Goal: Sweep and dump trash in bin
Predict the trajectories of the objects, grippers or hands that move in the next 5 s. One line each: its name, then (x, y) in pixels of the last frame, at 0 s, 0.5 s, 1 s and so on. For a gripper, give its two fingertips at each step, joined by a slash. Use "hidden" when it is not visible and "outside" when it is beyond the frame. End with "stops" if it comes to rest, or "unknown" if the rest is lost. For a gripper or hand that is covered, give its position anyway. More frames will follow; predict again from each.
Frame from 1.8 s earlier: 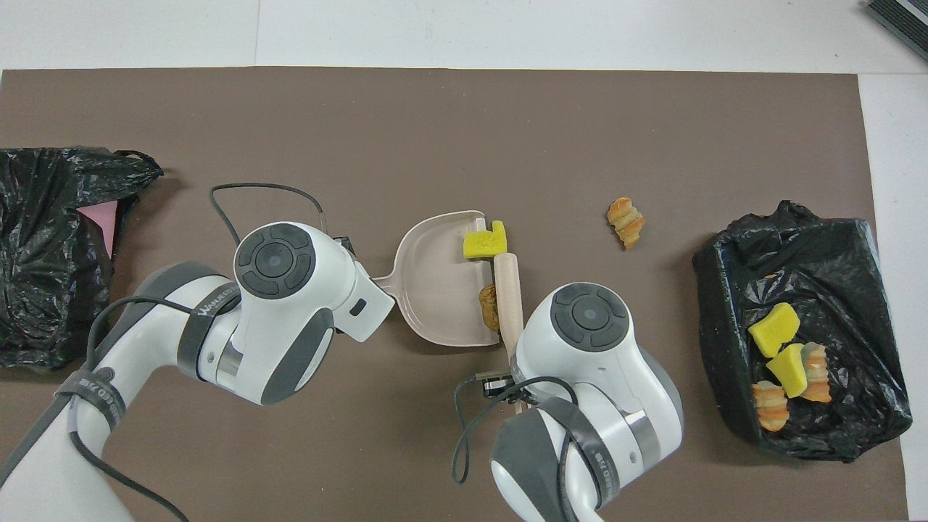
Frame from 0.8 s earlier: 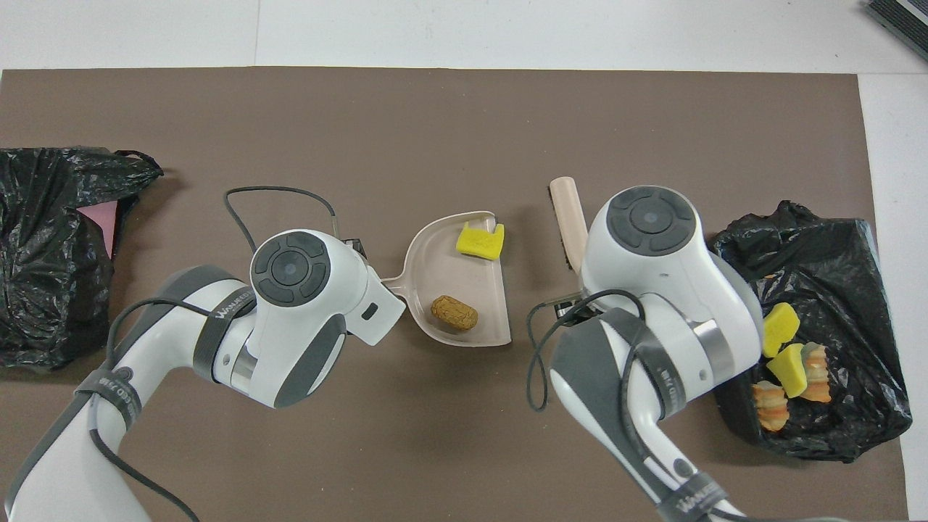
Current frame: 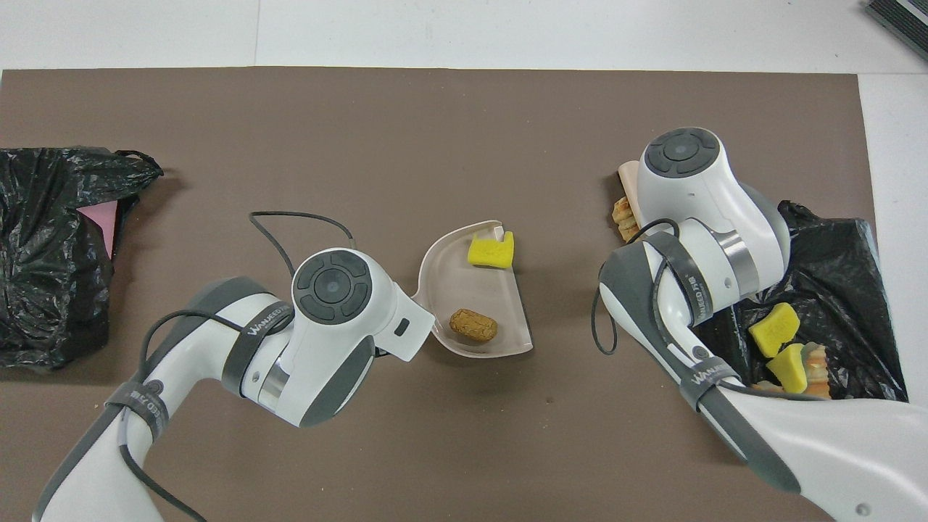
beige dustpan: (458, 294) (461, 306) (458, 307) (456, 307) (454, 300) (446, 284) (420, 269) (378, 253) (314, 246) (252, 232) (187, 220)
beige hand brush: (651, 241) (611, 255) (534, 312) (508, 330) (527, 328) (551, 321) (547, 327) (519, 346) (437, 410) (418, 433) (420, 441)
yellow sponge piece: (492, 251) (493, 261) (483, 275) (457, 293) (448, 283) (435, 268) (412, 251) (371, 236) (307, 229) (247, 216) (182, 203)
brown nugget: (473, 325) (477, 336) (473, 341) (475, 339) (474, 331) (458, 317) (433, 300) (392, 284) (325, 278) (264, 269) (198, 261)
striped croissant piece: (626, 220) (592, 229) hidden hidden (494, 292) (487, 278) (462, 263) (422, 247) (359, 240) (298, 225) (235, 214)
robot's left gripper: (385, 320)/(381, 302) (387, 333)/(383, 315) (384, 337)/(380, 319) (385, 337)/(381, 318) (388, 332)/(384, 314) (365, 305)/(362, 287) (327, 280)/(324, 262) (286, 264)/(284, 245) (229, 266)/(228, 247) (160, 259)/(158, 239) (63, 247)/(60, 225)
robot's right gripper: (680, 281)/(664, 285) (630, 301)/(615, 306) (566, 359)/(551, 365) (548, 390)/(532, 396) (565, 393)/(549, 399) (586, 389)/(569, 395) (578, 400)/(561, 405) (506, 443)/(488, 446) (448, 486)/(430, 487) (428, 502)/(411, 503) (430, 507)/(414, 508)

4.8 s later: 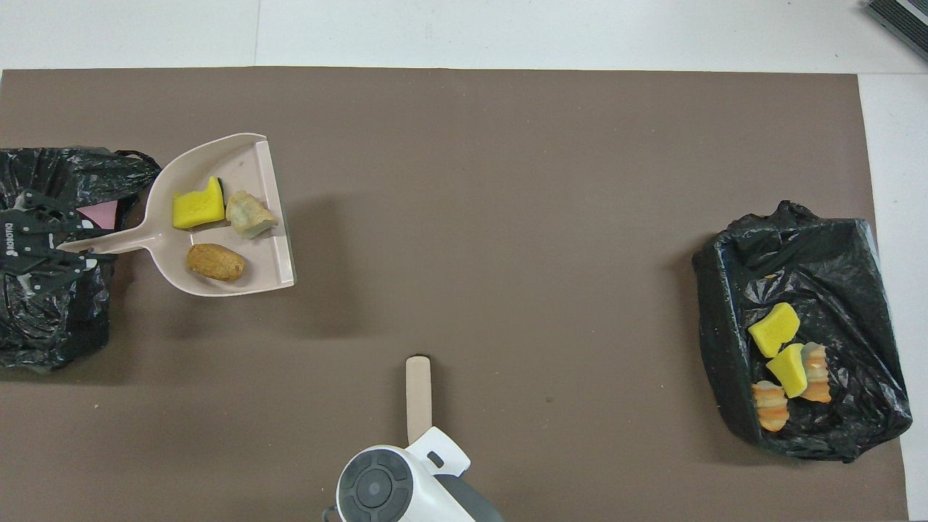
beige dustpan: (204, 220) (149, 218) (75, 232) (21, 244) hidden hidden hidden (9, 278) (158, 202) (297, 205) (370, 209)
yellow sponge piece: (199, 204) (146, 199) (75, 212) hidden hidden hidden hidden hidden hidden hidden hidden
brown nugget: (215, 261) (162, 261) (92, 274) hidden hidden (29, 295) (28, 297) (28, 297) (28, 297) hidden hidden
striped croissant piece: (251, 215) (201, 212) (132, 226) (30, 243) (3, 269) (30, 236) (30, 236) (30, 236) hidden hidden hidden
robot's left gripper: (100, 251)/(97, 230) outside outside outside outside outside outside outside (74, 241)/(57, 222) (251, 255)/(230, 243) (395, 264)/(375, 258)
robot's right gripper: (430, 507)/(414, 508) (432, 507)/(416, 508) (432, 492)/(404, 492) (479, 394)/(430, 383) (587, 292)/(529, 272) (713, 248)/(641, 233) (786, 254)/(704, 240) (843, 278)/(756, 262) (900, 282)/(809, 270) (898, 283)/(807, 273) (892, 278)/(803, 276)

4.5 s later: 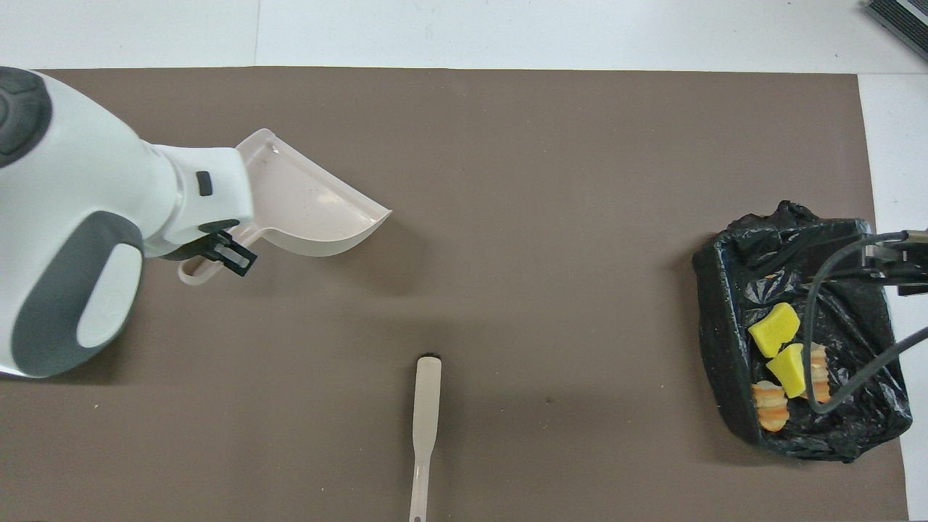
beige dustpan: (294, 204) (367, 209) (427, 212) (455, 212) stops
robot's left gripper: (245, 255)/(224, 242) (391, 264)/(371, 258) (455, 274)/(436, 271) (450, 260)/(401, 256) (370, 207)/(312, 209) (272, 184)/(212, 184) (173, 198)/(105, 196) (79, 210)/(6, 210) (99, 223)/(24, 222) (72, 253)/outside (68, 268)/outside

